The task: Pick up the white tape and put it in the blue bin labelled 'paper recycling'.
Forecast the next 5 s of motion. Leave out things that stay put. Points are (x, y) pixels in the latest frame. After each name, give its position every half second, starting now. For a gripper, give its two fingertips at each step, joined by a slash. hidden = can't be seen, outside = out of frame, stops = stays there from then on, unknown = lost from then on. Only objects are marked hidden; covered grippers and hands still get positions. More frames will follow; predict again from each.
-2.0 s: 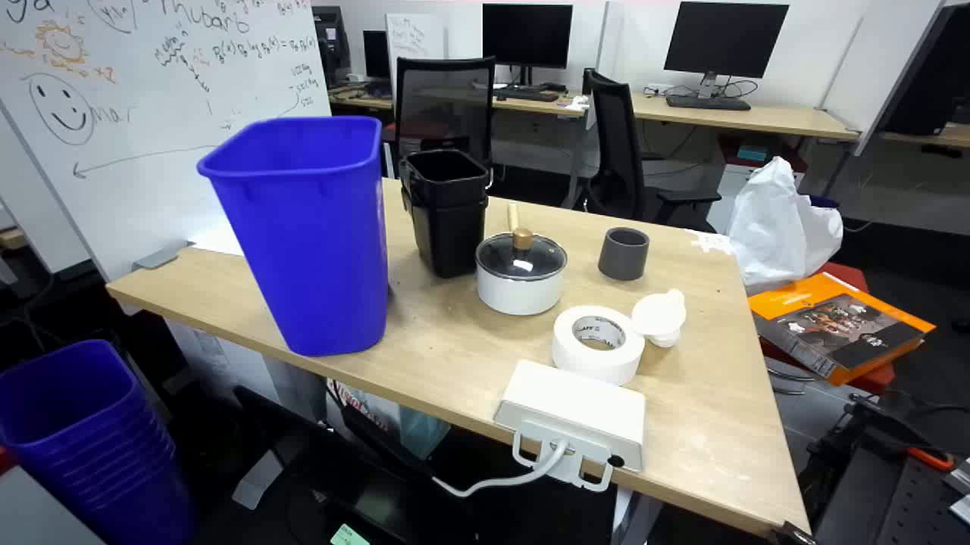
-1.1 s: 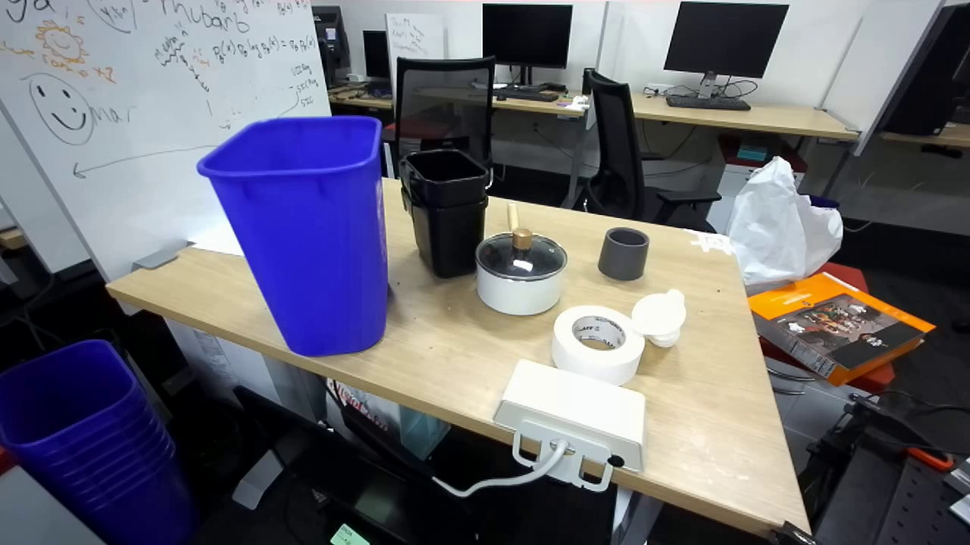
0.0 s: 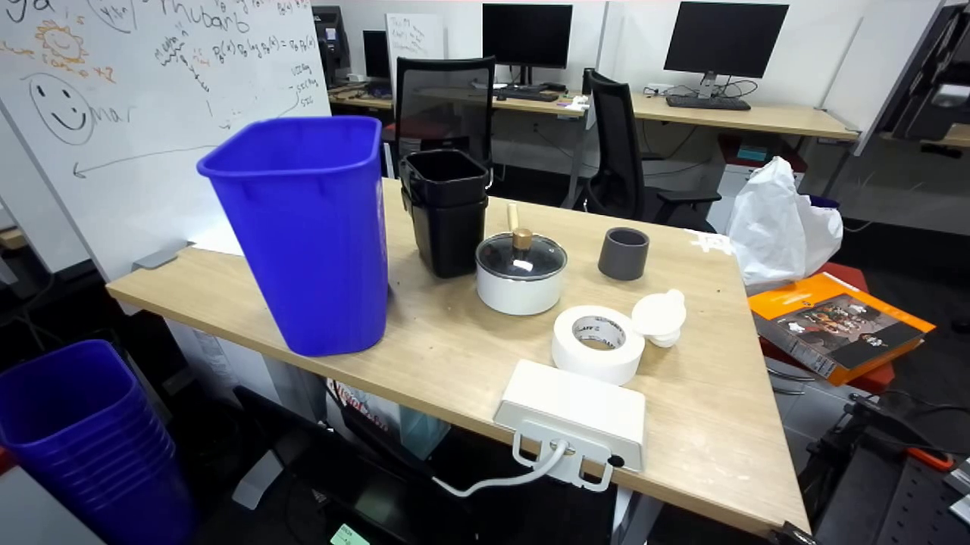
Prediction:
black robot gripper: (918, 136)/(894, 132) (864, 187)/(849, 174) (809, 238)/(805, 217) (786, 250)/(786, 227) (769, 255)/(771, 233) (723, 287)/(729, 262) (673, 322)/(684, 293) (639, 330)/(652, 302) (607, 334)/(624, 307) (592, 328)/(606, 310) (588, 316)/(597, 306)

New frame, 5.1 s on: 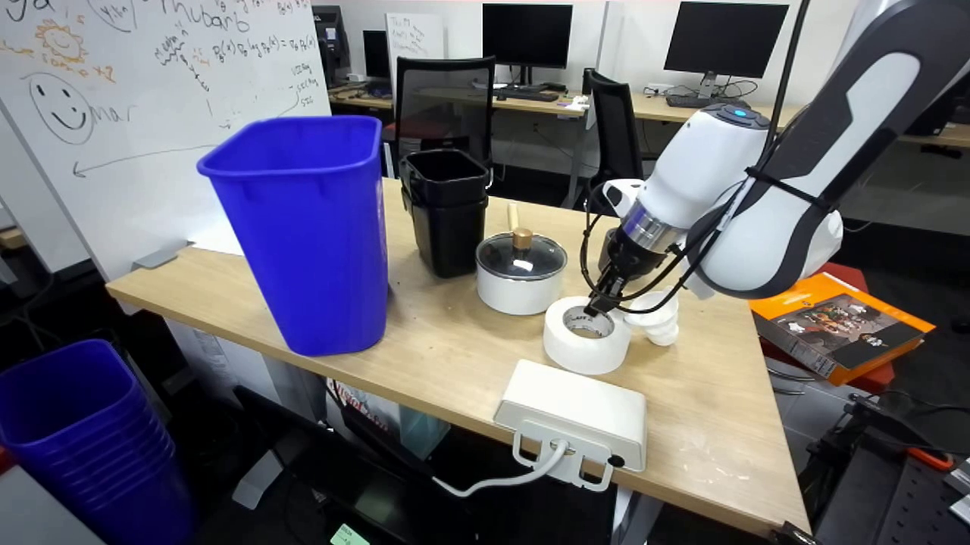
white tape roll: (587, 335) (585, 335) (571, 314) (541, 270) (501, 210) (461, 151) (422, 93) (377, 44) (292, 42) hidden hidden
small white plastic cup: (653, 318) (651, 315) (643, 306) (636, 301) (635, 304) stops
black robot gripper: (588, 315)/(596, 306) (586, 315)/(593, 306) (573, 295)/(582, 286) (546, 251)/(555, 243) (508, 192)/(517, 185) (469, 133)/(479, 128) (432, 76)/(441, 71) (391, 25)/(400, 21) (314, 25)/(324, 22) (300, 17)/(320, 15) (296, 7)/(326, 6)

